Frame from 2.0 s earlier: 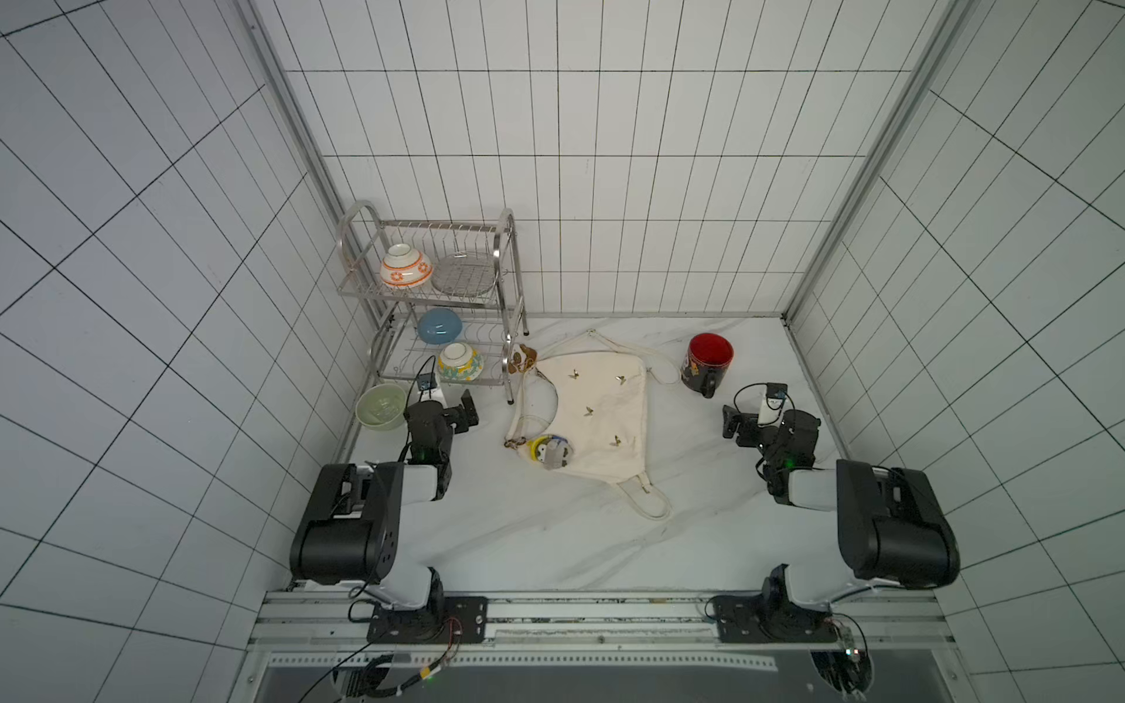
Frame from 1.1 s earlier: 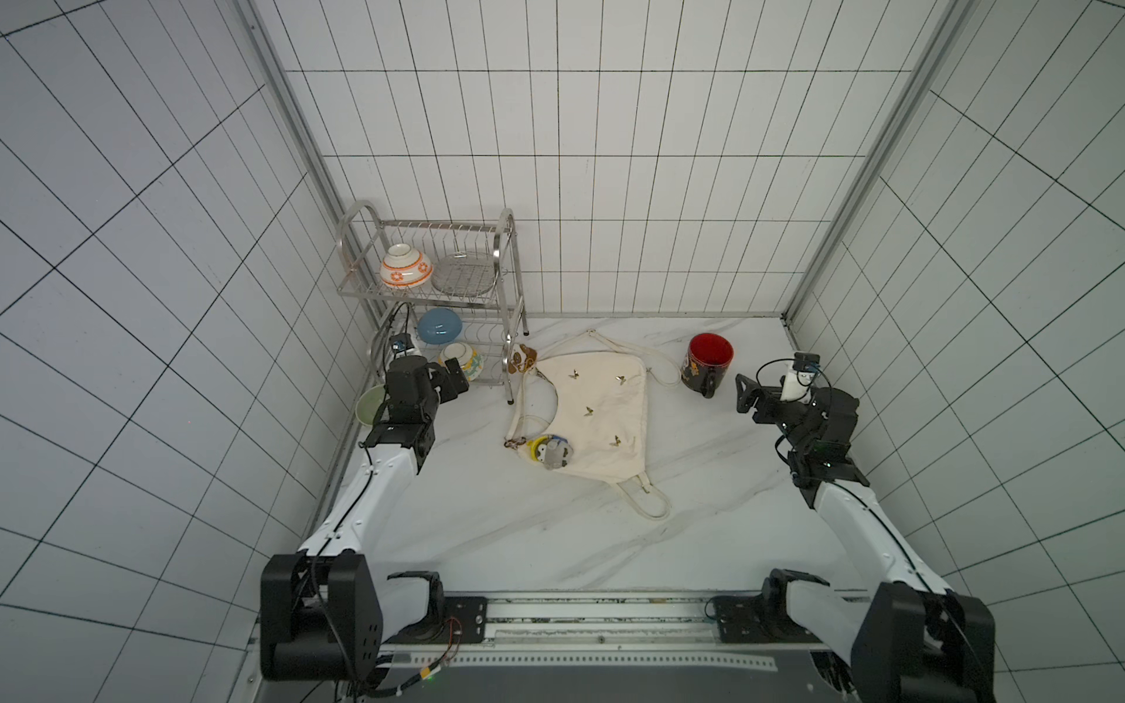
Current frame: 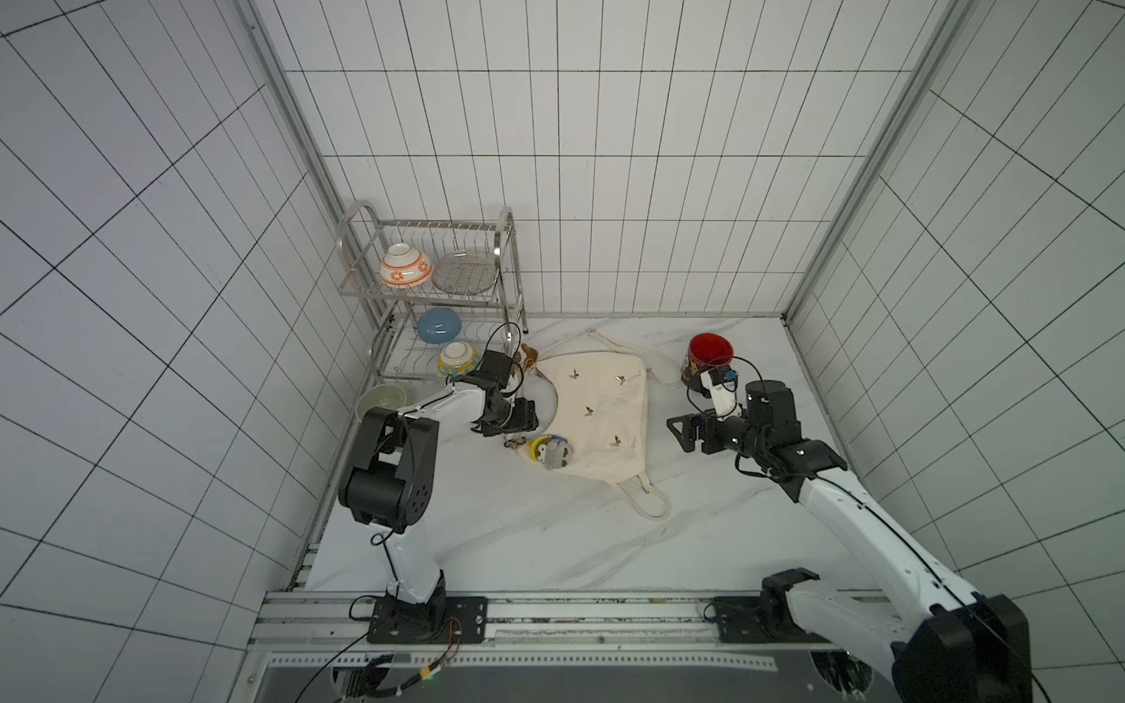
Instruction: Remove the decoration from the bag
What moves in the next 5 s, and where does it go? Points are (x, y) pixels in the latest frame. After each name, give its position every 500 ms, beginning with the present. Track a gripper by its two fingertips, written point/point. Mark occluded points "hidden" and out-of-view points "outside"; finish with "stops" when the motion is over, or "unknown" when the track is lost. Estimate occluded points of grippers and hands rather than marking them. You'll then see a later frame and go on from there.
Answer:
cream cloth bag: (594, 415) (594, 415) (592, 415) (574, 430) (564, 438) (587, 446) (608, 447) (618, 447) stops
penguin plush charm with yellow hat: (548, 452) (548, 452) (548, 442) (555, 415) (552, 429) (586, 429) (616, 421) (631, 415) (634, 416) stops
robot's left gripper: (507, 429)/(536, 425) (521, 431)/(522, 431) (519, 406)/(521, 406) (531, 363)/(532, 363) (548, 355)/(549, 355) (583, 358)/(584, 358) (596, 352)/(597, 352) stops
robot's right gripper: (667, 423)/(702, 414) (667, 421)/(702, 412) (666, 417)/(700, 407) (659, 396)/(690, 380) (632, 397)/(660, 361) (619, 406)/(645, 378) (626, 406)/(647, 387) (612, 402)/(629, 387) (610, 392)/(626, 379) stops

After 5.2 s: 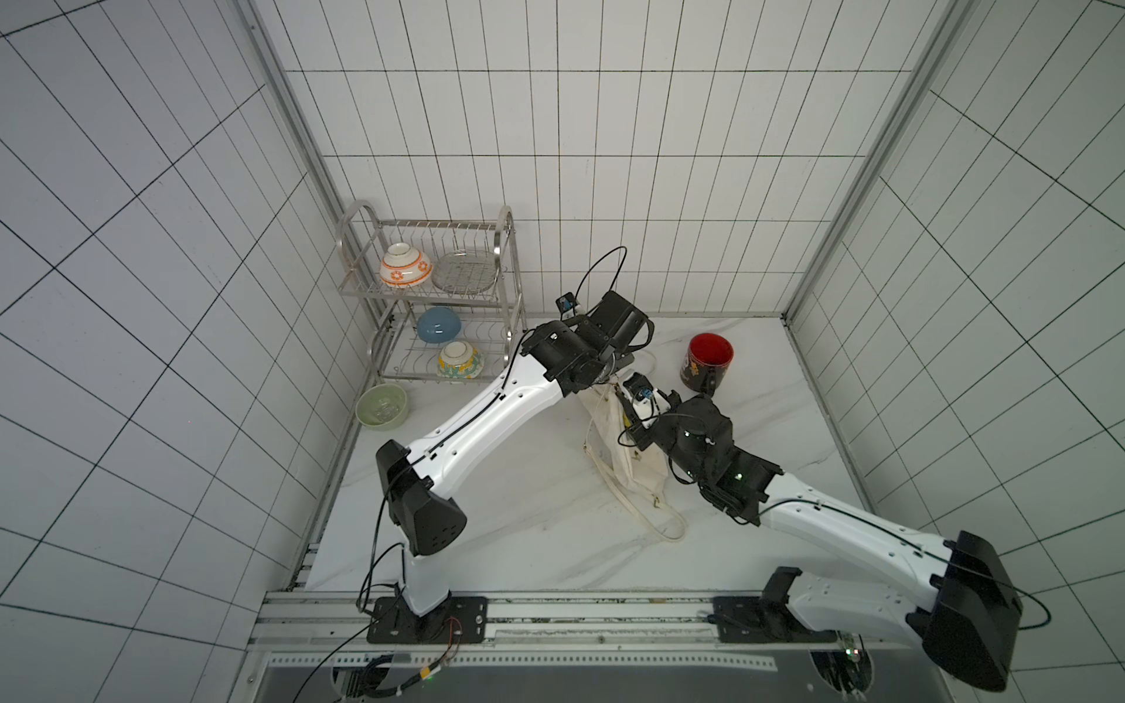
penguin plush charm with yellow hat: (640, 422) (640, 422) (640, 422) (640, 422) (641, 421) (641, 418) (643, 417) (665, 439) (678, 461) (674, 468) (668, 470)
robot's left gripper: (605, 356)/(606, 355) (607, 356)/(608, 355) (608, 356)/(609, 356) (609, 357)/(610, 356) (610, 356)/(611, 356) (611, 361)/(612, 360) (609, 364)/(610, 364) (601, 346)/(602, 345) (615, 352)/(616, 352) (625, 357)/(626, 357) (647, 374)/(648, 374)
robot's right gripper: (617, 394)/(627, 386) (618, 398)/(629, 388) (618, 397)/(630, 387) (620, 394)/(628, 388) (622, 393)/(627, 389) (626, 389)/(630, 386) (636, 382)/(640, 380) (670, 419)/(676, 416) (668, 445)/(675, 441) (661, 456)/(670, 451) (647, 443)/(657, 436)

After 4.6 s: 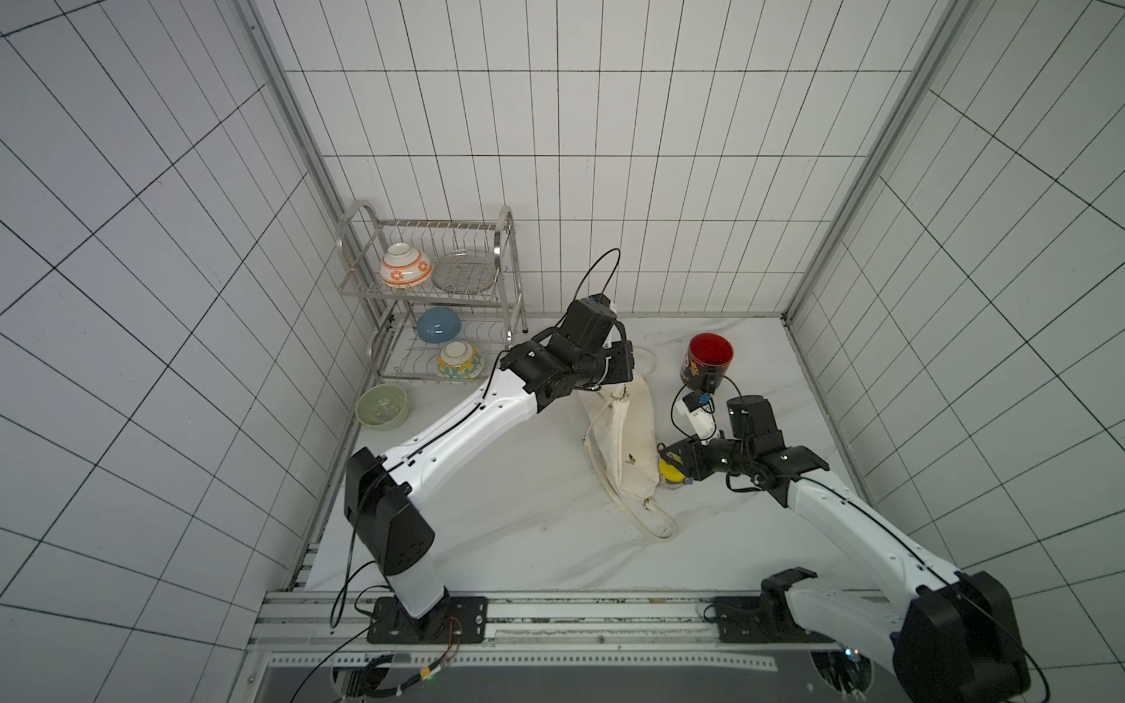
penguin plush charm with yellow hat: (673, 469) (667, 470) (661, 471) (657, 471) (654, 470) (647, 464) (644, 458) (651, 455) (648, 460) (644, 460) hidden
robot's left gripper: (631, 362)/(632, 362) (650, 380)/(651, 380) (657, 385)/(658, 385) (658, 383)/(659, 383) (658, 381)/(659, 381) (657, 380)/(658, 380) (661, 390)/(662, 390) (666, 399)/(667, 399) (655, 400)/(656, 401) (631, 381)/(632, 381) (624, 331)/(625, 331)
robot's right gripper: (661, 454)/(670, 449) (643, 441)/(654, 434) (640, 443)/(653, 435) (638, 446)/(652, 436) (635, 446)/(652, 436) (634, 440)/(654, 428) (625, 439)/(643, 425) (632, 421)/(648, 412) (649, 410)/(664, 404) (659, 412)/(676, 406) (629, 413)/(643, 399)

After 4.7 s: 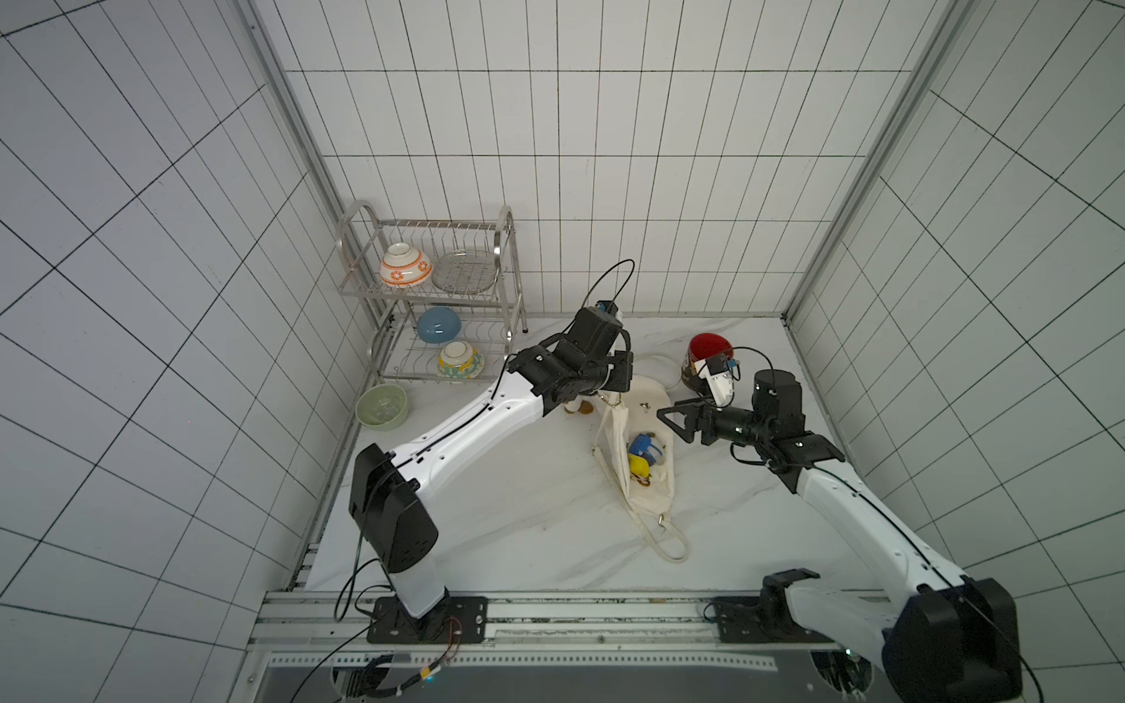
cream cloth bag: (636, 452) (627, 442) (617, 431) (612, 422) (621, 422) (619, 434) (618, 443) (610, 441) (582, 430) (561, 423) (580, 432)
penguin plush charm with yellow hat: (645, 457) hidden hidden hidden hidden (701, 411) (699, 407) (698, 406) (698, 406) (698, 406) hidden
brown and white plush charm: (578, 402) hidden hidden hidden (540, 413) (543, 413) (542, 416) (541, 416) (526, 422) hidden hidden
robot's left gripper: (624, 367)/(625, 367) (628, 324)/(629, 324) (620, 327)/(622, 327) (577, 354)/(579, 353) (527, 388)/(554, 374) (530, 408)/(555, 378) (558, 409)/(575, 388) (572, 390)/(573, 390) (560, 373)/(561, 373) (562, 355)/(564, 355) (550, 362)/(552, 361)
robot's right gripper: (657, 413)/(673, 405) (617, 413)/(634, 399) (625, 391)/(626, 390) (632, 392)/(632, 391) (638, 399)/(638, 399) (628, 421)/(628, 420) (617, 437)/(617, 436) (607, 450)/(610, 436) (656, 408)/(662, 388) (626, 401)/(642, 383) (595, 404)/(618, 390)

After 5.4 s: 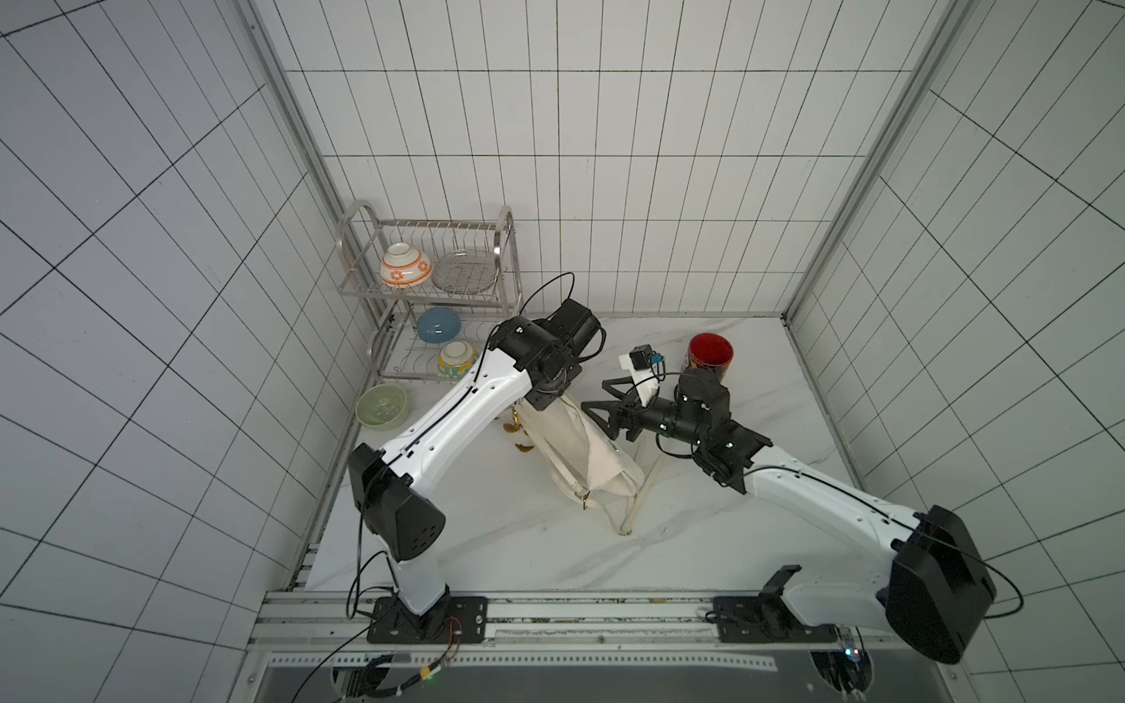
cream cloth bag: (585, 446) (596, 460) (606, 453) (610, 446) (608, 442) (610, 440) (610, 439) (611, 435) stops
brown and white plush charm: (520, 432) (512, 453) (516, 453) (522, 456) (529, 457) (535, 448) (535, 448) (532, 443) (532, 443) (535, 448) (546, 453)
robot's left gripper: (550, 386)/(551, 385) (560, 394)/(561, 393) (554, 406)/(565, 392) (517, 414)/(556, 395) (500, 406)/(532, 413) (530, 407)/(543, 411) (539, 405)/(550, 409) (532, 389)/(543, 393) (544, 388)/(545, 388) (546, 402)/(546, 403) (550, 402)/(551, 402)
robot's right gripper: (581, 406)/(601, 386) (574, 435)/(590, 411) (594, 423)/(595, 421) (602, 415)/(604, 413) (602, 417)/(603, 416) (603, 414)/(604, 412) (603, 414)/(604, 412) (605, 407)/(606, 406) (606, 408)/(606, 407) (616, 403)/(616, 402) (611, 394)/(623, 383)

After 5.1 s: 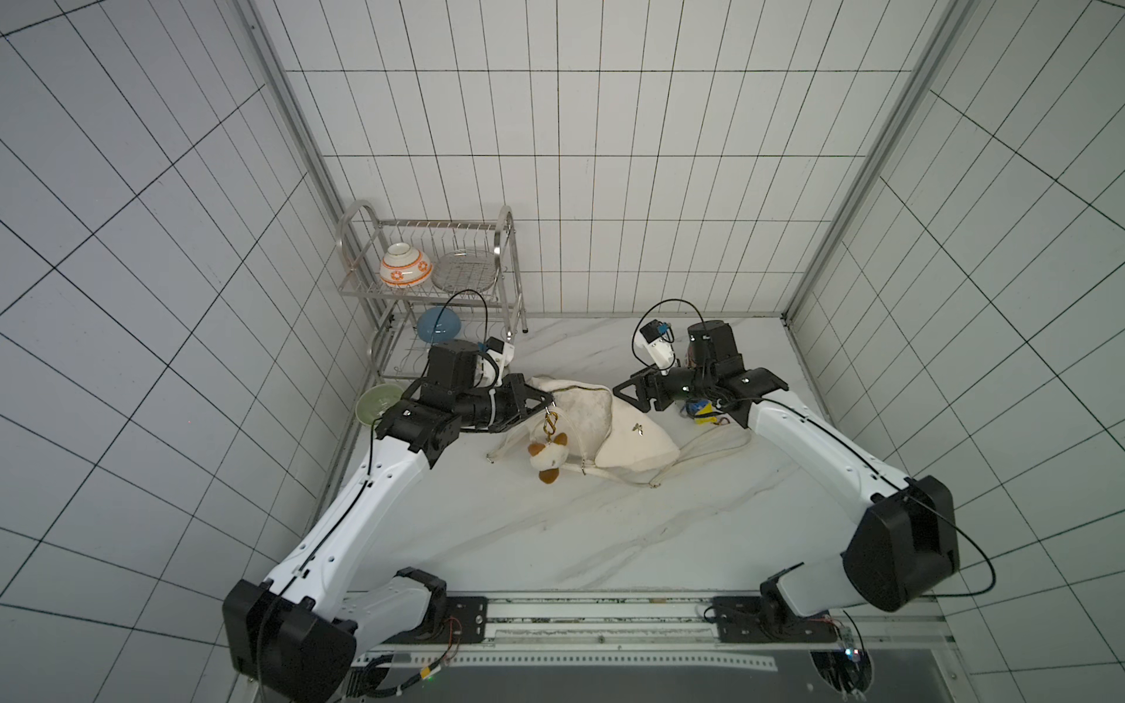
robot's right gripper: (615, 391)/(631, 379) (615, 392)/(639, 378) (565, 415)/(588, 397) (554, 413)/(576, 396) (559, 406)/(577, 394) (554, 407)/(575, 392) (566, 405)/(581, 395) (567, 411)/(582, 398) stops

